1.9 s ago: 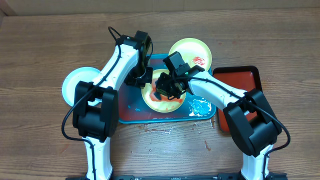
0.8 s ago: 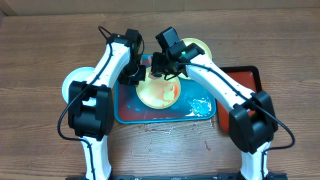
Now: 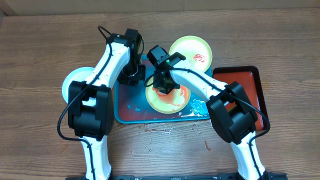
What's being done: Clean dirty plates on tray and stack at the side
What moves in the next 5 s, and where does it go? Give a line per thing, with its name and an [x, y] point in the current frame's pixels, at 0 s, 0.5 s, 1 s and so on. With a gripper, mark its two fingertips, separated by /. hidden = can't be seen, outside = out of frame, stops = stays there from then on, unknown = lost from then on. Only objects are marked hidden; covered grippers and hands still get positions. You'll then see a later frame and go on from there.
yellow plate: [168, 93] [170, 93] [170, 93] [162, 91] [158, 91] [153, 93] [152, 95] [153, 93] [153, 93] [151, 92] [144, 87]
pink and dark green sponge: [163, 90] [165, 90] [166, 90] [169, 92] [171, 89] [159, 93] [164, 98] [161, 85] [155, 98] [170, 93] [190, 74]
robot's left gripper: [136, 85]/[136, 85] [146, 88]/[151, 87] [150, 92]/[150, 92] [141, 94]/[141, 94] [137, 97]/[137, 97] [133, 97]/[133, 97] [132, 97]/[132, 97] [132, 97]/[132, 97] [132, 96]/[132, 96] [132, 96]/[132, 96] [122, 86]/[122, 86]
robot's right gripper: [167, 89]/[167, 89] [169, 88]/[169, 88] [169, 89]/[169, 89] [173, 90]/[173, 90] [175, 84]/[175, 84] [157, 94]/[157, 94] [170, 100]/[170, 100] [163, 84]/[163, 84] [153, 106]/[153, 106] [179, 93]/[179, 93] [192, 68]/[192, 68]

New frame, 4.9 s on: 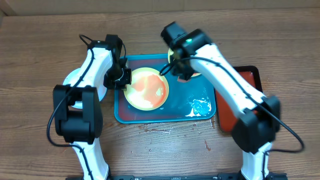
yellow plate: [146, 89] [137, 79] [126, 66] [120, 54] [128, 54] [128, 61] [110, 71] [92, 81] [85, 86] stops
pink and dark green sponge: [183, 76] [218, 65] [239, 58] [240, 59] [241, 60] [242, 62] stops
robot's left gripper: [125, 90]/[125, 90] [109, 73]/[109, 73] [108, 62]/[108, 62] [110, 52]/[110, 52] [111, 52]/[111, 52] [111, 68]/[111, 68] [62, 81]/[62, 81] [68, 98]/[68, 98] [67, 103]/[78, 95] [104, 47]/[123, 44] [159, 51]/[175, 51]
robot's right gripper: [187, 73]/[187, 73] [229, 55]/[229, 55] [244, 57]/[244, 57] [244, 57]/[244, 57] [244, 57]/[244, 57] [246, 59]/[246, 59] stops

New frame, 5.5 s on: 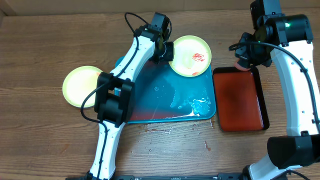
yellow plate: [190, 56] [181, 64] [173, 72] [166, 78] [165, 77] stops
pink and dark green sponge: [242, 64] [242, 64] [242, 64] [242, 64] [242, 65] [242, 65] [237, 62] [200, 64] [179, 70] [168, 80] [173, 80]
robot's left gripper: [164, 58]/[172, 57] [169, 60]/[169, 60] [157, 74]/[157, 74] [144, 78]/[144, 78] [144, 76]/[144, 76] [144, 74]/[147, 74] [139, 79]/[146, 79] [144, 76]/[145, 76] [147, 78]/[147, 78] [145, 77]/[145, 77] [144, 77]/[144, 77]
robot's right gripper: [246, 61]/[247, 61] [246, 61]/[247, 62] [246, 62]/[247, 62] [246, 62]/[247, 62] [247, 62]/[247, 62] [245, 63]/[246, 63] [239, 59]/[239, 59] [204, 61]/[204, 61] [174, 72]/[174, 72] [168, 80]/[168, 80] [178, 80]/[178, 80]

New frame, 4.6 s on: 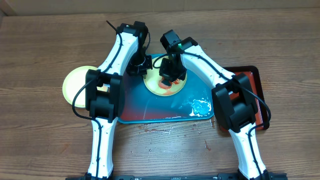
yellow plate: [165, 76] [165, 75] [162, 74] [162, 75] [163, 74] [165, 73] [159, 73] [160, 73] [162, 73] [160, 72] [147, 61]
pink and dark green sponge: [166, 82] [174, 79] [173, 73] [165, 82] [170, 84] [178, 71] [166, 66] [171, 71] [176, 76] [184, 72] [208, 60]
robot's left gripper: [144, 77]/[144, 77] [144, 77]/[144, 77] [142, 77]/[142, 77] [139, 77]/[139, 77] [143, 77]/[143, 77] [144, 77]/[144, 77] [140, 77]/[140, 77] [139, 77]/[139, 77] [142, 77]/[142, 77] [140, 77]/[140, 77] [124, 59]/[125, 59]
robot's right gripper: [170, 81]/[170, 81] [181, 78]/[181, 78] [171, 71]/[171, 71] [157, 88]/[157, 88] [171, 88]/[171, 88] [183, 70]/[183, 70] [163, 69]/[163, 69] [152, 87]/[152, 87] [181, 79]/[181, 79] [184, 64]/[184, 64] [220, 46]/[220, 46]

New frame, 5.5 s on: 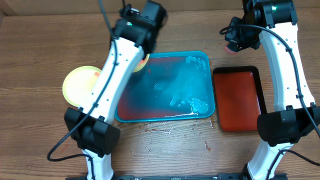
yellow plate: [133, 50] [136, 37] [143, 39] [146, 39] [147, 44] [148, 61] [110, 59] [73, 67] [85, 84] [86, 87] [86, 87]
pink and dark green sponge: [231, 48] [232, 50] [232, 50] [232, 50] [232, 50] [232, 51] [232, 51] [233, 51] [233, 51] [233, 51] [231, 73]
robot's left gripper: [115, 42]/[115, 42] [125, 38]/[126, 38] [134, 37]/[134, 37] [135, 36]/[135, 36] [135, 36]/[136, 36] [128, 52]/[128, 52] [96, 59]/[96, 59] [51, 79]/[52, 79] [68, 99]/[68, 99] [62, 108]/[74, 96] [60, 73]/[79, 63]
robot's right gripper: [235, 45]/[235, 45] [235, 47]/[235, 47] [235, 47]/[235, 47] [235, 47]/[235, 47] [235, 47]/[235, 47] [235, 47]/[236, 48] [236, 48]/[236, 48] [235, 48]/[235, 48] [235, 48]/[235, 48] [235, 48]/[235, 48] [234, 66]/[234, 66]

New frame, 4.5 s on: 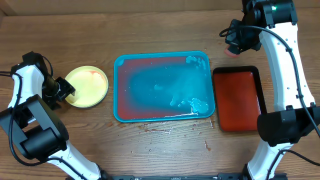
pink and dark green sponge: [233, 51] [231, 73] [234, 88] [236, 96] [241, 95] stops
robot's left gripper: [62, 108]/[74, 96] [60, 73]/[79, 63] [93, 54]/[117, 49] [98, 53]/[123, 49] stops
robot's right gripper: [235, 48]/[235, 48] [234, 66]/[234, 66] [237, 87]/[237, 87] [237, 95]/[237, 95] [228, 99]/[251, 94] [229, 68]/[257, 61] [247, 101]/[284, 87] [250, 125]/[285, 113] [237, 107]/[269, 98] [226, 106]/[254, 98] [224, 108]/[250, 100]

